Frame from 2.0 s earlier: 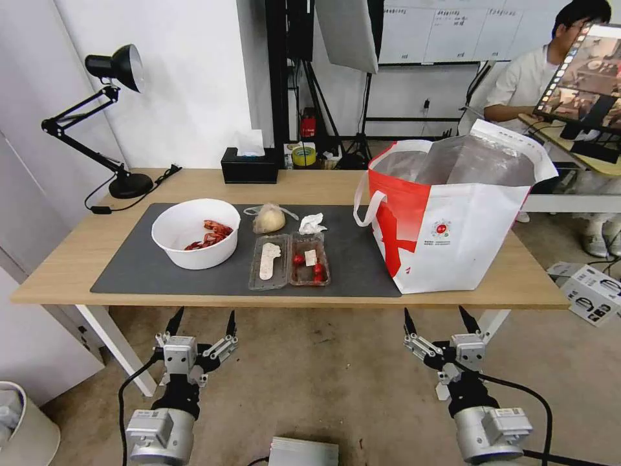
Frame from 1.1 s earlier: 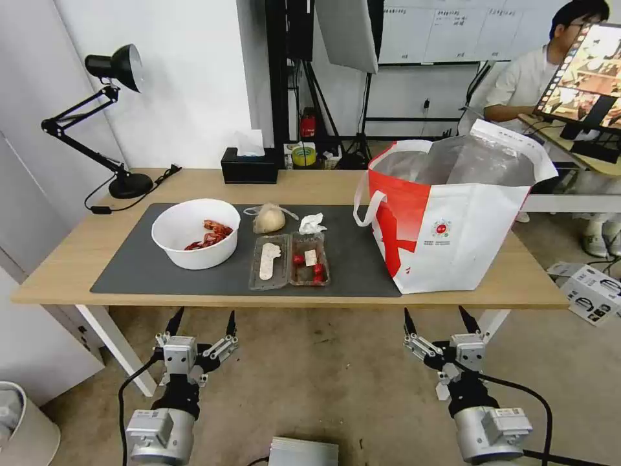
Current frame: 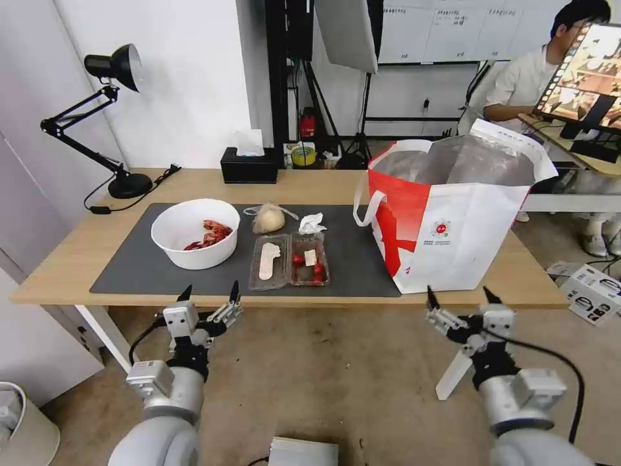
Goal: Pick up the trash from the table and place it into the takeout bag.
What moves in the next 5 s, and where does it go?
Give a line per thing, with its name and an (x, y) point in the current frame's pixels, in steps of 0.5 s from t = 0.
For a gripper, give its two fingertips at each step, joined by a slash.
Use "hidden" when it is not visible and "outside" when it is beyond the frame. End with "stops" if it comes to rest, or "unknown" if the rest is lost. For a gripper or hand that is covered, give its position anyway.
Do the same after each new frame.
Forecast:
clear plastic clamshell box with food scraps: (289, 261) (289, 261) (289, 261) (289, 261) (289, 261) (289, 261) (289, 261) (288, 259) (295, 259) (302, 258) (309, 257)
robot's left gripper: (186, 293)/(235, 287) (184, 287)/(233, 282) (195, 291)/(242, 285) (233, 301)/(270, 287) (286, 303)/(308, 278) (292, 293)/(313, 269) (290, 291)/(311, 267) (281, 284)/(302, 260) (272, 275)/(293, 252) (278, 263)/(300, 239) (306, 268)/(328, 246)
robot's right gripper: (480, 292)/(426, 292) (478, 269)/(427, 267) (462, 263)/(413, 264) (460, 266)/(412, 267) (463, 268)/(414, 269) (469, 268)/(419, 269) stops

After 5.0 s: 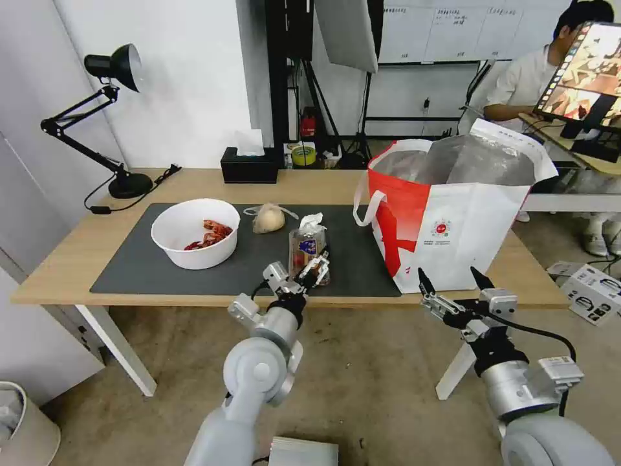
robot's left gripper: (306, 268)/(328, 246) (313, 265)/(323, 256) (314, 263)/(314, 262) (309, 264)/(309, 264) (306, 265)/(306, 265) stops
robot's right gripper: (471, 269)/(421, 270) (468, 267)/(419, 269) (435, 257)/(395, 253) (397, 259)/(366, 251) (380, 250)/(351, 241) (360, 248)/(332, 237) (342, 253)/(315, 241) (336, 251)/(310, 238) (328, 254)/(307, 243) (319, 254)/(308, 248) (313, 254)/(312, 253)

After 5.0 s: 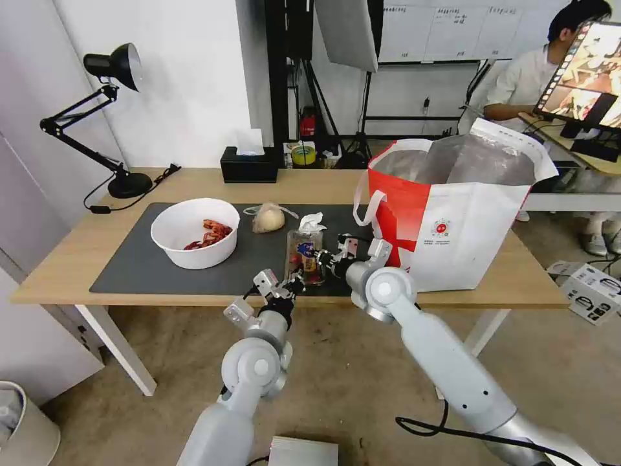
clear plastic clamshell box with food scraps: (305, 257) (306, 258) (307, 257) (310, 256) (307, 240) (330, 192) (397, 130) (429, 119) (440, 141) (450, 163) hidden
robot's left gripper: (301, 265)/(301, 264) (296, 262)/(299, 260) (245, 256)/(250, 253) (199, 278)/(230, 276) (179, 294)/(224, 296) (175, 300)/(221, 302) (175, 302)/(222, 304) (181, 303)/(227, 305) (185, 304)/(230, 306) (189, 305)/(235, 308) (192, 306)/(237, 308)
robot's right gripper: (313, 254)/(312, 253) (314, 255)/(314, 255) (316, 252)/(315, 252) (317, 249)/(317, 249) (313, 233)/(313, 233) (320, 167)/(320, 166) (408, 88)/(408, 88) (463, 117)/(463, 117) (470, 134)/(470, 134) (475, 147)/(472, 143) (491, 142)/(473, 119)

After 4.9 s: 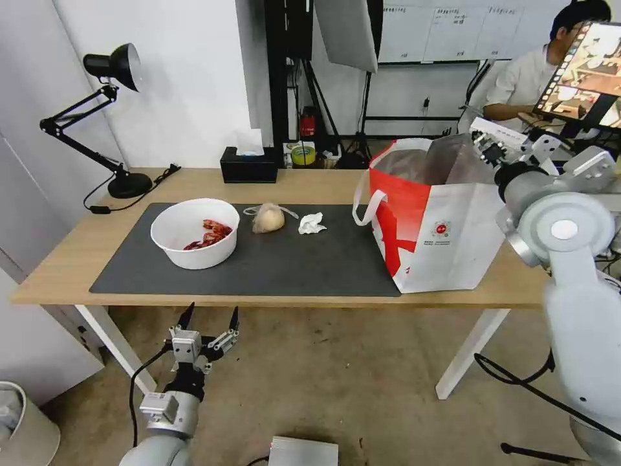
robot's left gripper: (191, 306)/(237, 308) (190, 305)/(236, 307) (185, 307)/(231, 310) (181, 311)/(228, 313) (179, 315)/(226, 316) (178, 316)/(225, 317) (177, 317)/(223, 318) (174, 317)/(221, 317) (170, 318)/(218, 317) stops
robot's right gripper: (491, 149)/(475, 130) (444, 112)/(414, 88) (437, 200)/(388, 215) (450, 280)/(400, 289) (443, 315)/(396, 320) (434, 319)/(388, 325) (401, 276)/(360, 281) (356, 230)/(319, 233) (344, 216)/(311, 219) (333, 218)/(301, 222) (324, 217)/(301, 220)

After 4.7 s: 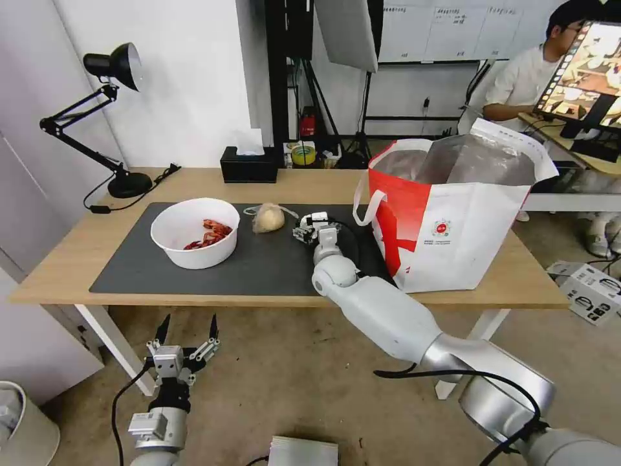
crumpled white tissue: (311, 224) (314, 225) (317, 225) (318, 210) (331, 156) (390, 115) (408, 139) (426, 163) hidden hidden hidden
robot's left gripper: (167, 318)/(215, 316) (168, 318)/(216, 317) (169, 318)/(217, 317) (169, 322)/(216, 321) (169, 323)/(216, 322) (171, 324)/(218, 323) (180, 322)/(226, 322) (184, 322)/(231, 323) stops
robot's right gripper: (329, 217)/(298, 221) (322, 218)/(305, 220) (318, 222)/(318, 222) (315, 213)/(315, 213) (317, 155)/(317, 154) (403, 112)/(403, 112) (443, 139)/(443, 138) (458, 156)/(446, 154) (472, 164)/(435, 158) (460, 120)/(413, 108) (427, 140)/(374, 162)

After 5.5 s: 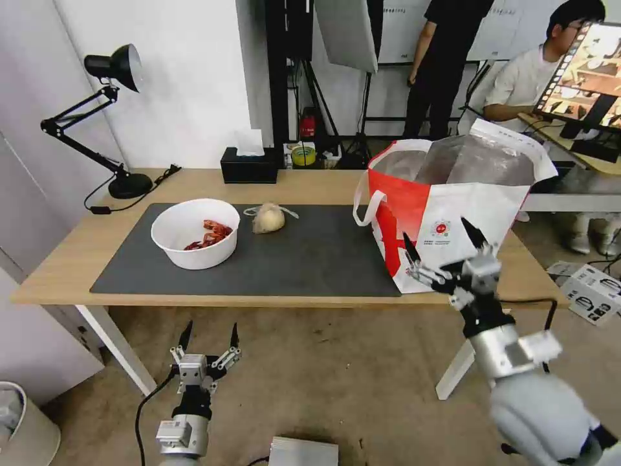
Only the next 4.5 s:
robot's left gripper: (190, 324)/(236, 325) (190, 326)/(235, 327) (191, 328)/(236, 329) (191, 329)/(236, 329) (189, 330)/(235, 330) (184, 331)/(230, 331) (181, 331)/(228, 330) (175, 330)/(222, 329) stops
robot's right gripper: (461, 218)/(405, 234) (469, 276)/(415, 283) (452, 321)/(403, 324) (448, 320)/(400, 322) (405, 260)/(361, 267) (350, 221)/(313, 229) (313, 210)/(280, 219) (291, 208)/(259, 218) (288, 213)/(263, 222) (279, 219)/(270, 223)

